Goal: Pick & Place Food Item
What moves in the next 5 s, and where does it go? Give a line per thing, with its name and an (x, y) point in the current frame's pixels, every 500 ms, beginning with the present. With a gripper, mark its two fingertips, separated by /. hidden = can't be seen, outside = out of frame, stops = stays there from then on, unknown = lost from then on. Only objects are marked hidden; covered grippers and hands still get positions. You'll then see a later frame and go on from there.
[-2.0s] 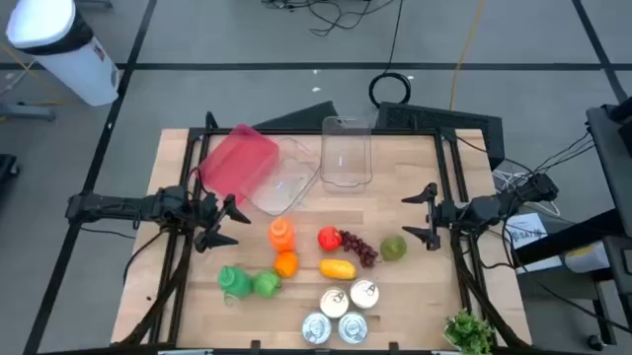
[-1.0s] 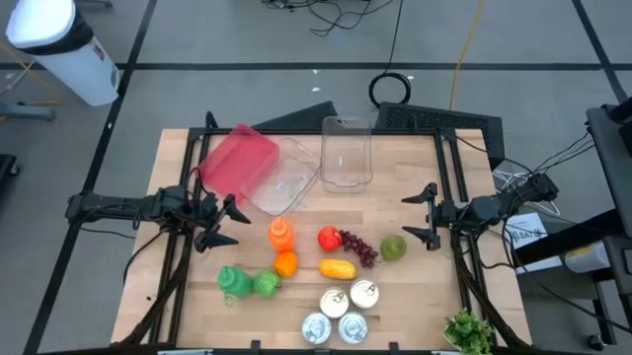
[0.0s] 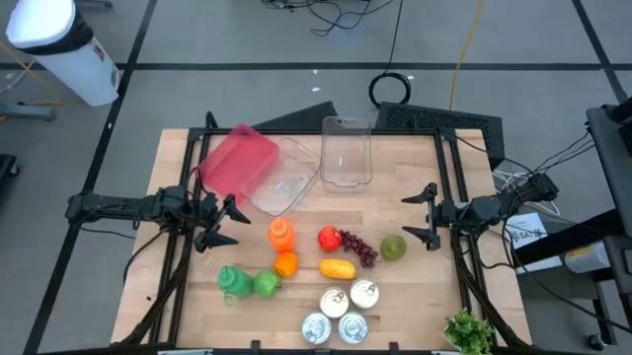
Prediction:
robot's left gripper: (251, 224)/(239, 244) (251, 224)/(239, 244) (251, 224)/(239, 244) (251, 224)/(239, 244) (251, 224)/(239, 244) (252, 211)/(245, 235) (251, 201)/(245, 224) (258, 198)/(255, 219) (286, 216)/(283, 241) (285, 213)/(286, 238) (285, 220)/(285, 235)

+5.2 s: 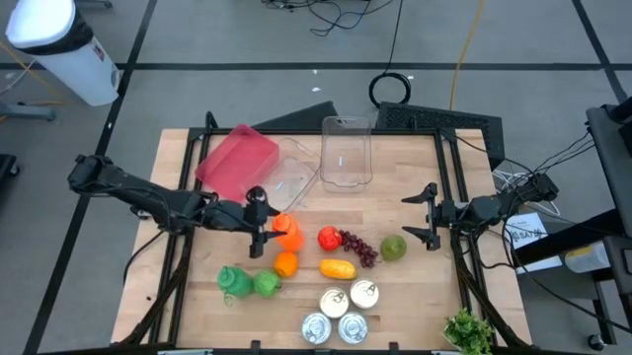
orange bottle: (287, 232) (261, 153) (249, 134) stops
robot's left gripper: (288, 216)/(288, 232) (249, 138)/(260, 152) (236, 110)/(248, 116) (242, 119)/(255, 123) (246, 121)/(260, 128) (243, 118)/(258, 125) (231, 110)/(247, 117) (255, 158)/(260, 175) (291, 272)/(275, 295) (284, 253)/(280, 276) (223, 259)/(236, 273)

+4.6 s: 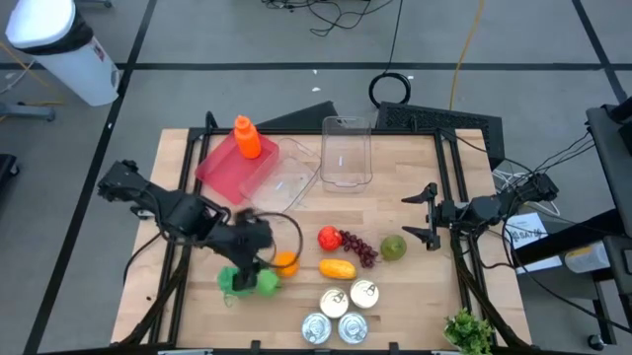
green bottle: (235, 282) (235, 282) (237, 282) (239, 282) (241, 281) (239, 282) (237, 282) (237, 280) (238, 279) (236, 272) (255, 252)
robot's left gripper: (264, 247)/(266, 268) (221, 262)/(235, 276) (218, 272)/(235, 284) (220, 272)/(237, 283) (220, 272)/(238, 282) (219, 269)/(238, 277) (211, 276)/(231, 282) (211, 272)/(231, 278) (214, 270)/(233, 276) (220, 263)/(235, 269) (237, 218)/(237, 218)

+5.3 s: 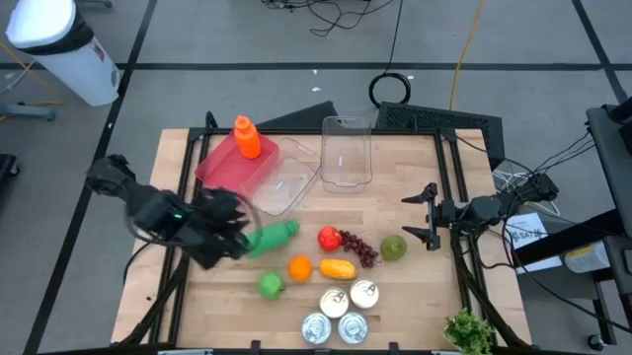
green bottle: (270, 239) (289, 241) (295, 245) (296, 246) (298, 246) (302, 235) (321, 212) (336, 201) (339, 196) stops
orange fruit: (300, 267) (294, 268) (300, 271) (307, 278) (314, 283) stops
robot's left gripper: (248, 215)/(255, 222) (263, 224)/(273, 245) (274, 235)/(283, 256) (274, 245)/(284, 263) (275, 250)/(285, 266) (284, 233)/(290, 243) (323, 213)/(326, 227) (334, 201)/(334, 212) stops
robot's right gripper: (400, 226)/(400, 202) (400, 226)/(400, 202) (400, 226)/(400, 202) (400, 226)/(400, 202) (400, 226)/(400, 202) (400, 226)/(400, 202) (400, 226)/(400, 202) (405, 221)/(403, 198) (401, 205)/(403, 186) (355, 205)/(358, 182) (327, 205)/(329, 187)

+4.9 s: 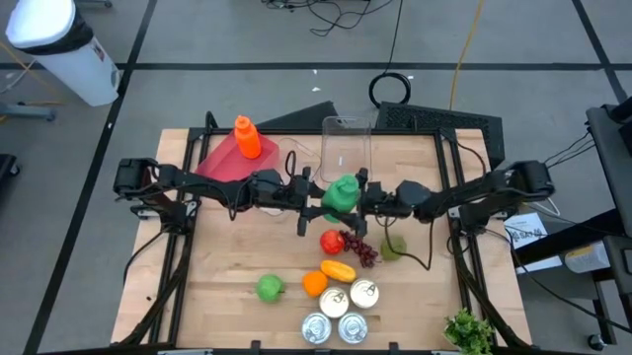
green bottle: (341, 198) (345, 202) (342, 208) (340, 212) (340, 209) (321, 187) (272, 158) (233, 154) (228, 169) (228, 173) (228, 176)
robot's left gripper: (337, 199)/(336, 210) (320, 192)/(320, 204) (340, 189)/(340, 211) (346, 186)/(347, 213) (350, 194)/(349, 210) (322, 168)/(325, 185) (266, 137)/(277, 149) (218, 137)/(233, 143) (216, 156)/(230, 159) (216, 158)/(235, 163) (213, 149)/(237, 154)
robot's right gripper: (327, 208)/(329, 186) (333, 206)/(334, 198) (328, 215)/(329, 208) (328, 217)/(328, 211) (328, 217)/(329, 211) (346, 211)/(347, 194) (367, 222)/(366, 200) stops

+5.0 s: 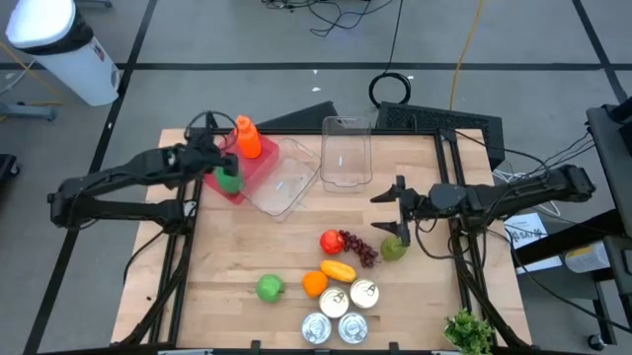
olive-green round fruit: (393, 248) (393, 248) (393, 248) (392, 248) (387, 244) (369, 228) (352, 220) (347, 217) stops
robot's left gripper: (213, 149)/(237, 154) (244, 138)/(262, 154) (254, 141)/(272, 157) (255, 139)/(273, 156) (262, 145)/(278, 161) (309, 167)/(319, 191) (341, 197)/(344, 226) (348, 204)/(351, 233) (353, 207)/(355, 224) (353, 209)/(354, 217) (354, 210)/(354, 213)
robot's right gripper: (370, 222)/(370, 201) (393, 248)/(389, 230) (393, 251)/(391, 233) (392, 253)/(388, 237) (386, 248)/(384, 238) (365, 230)/(364, 219) (343, 222)/(344, 212) stops

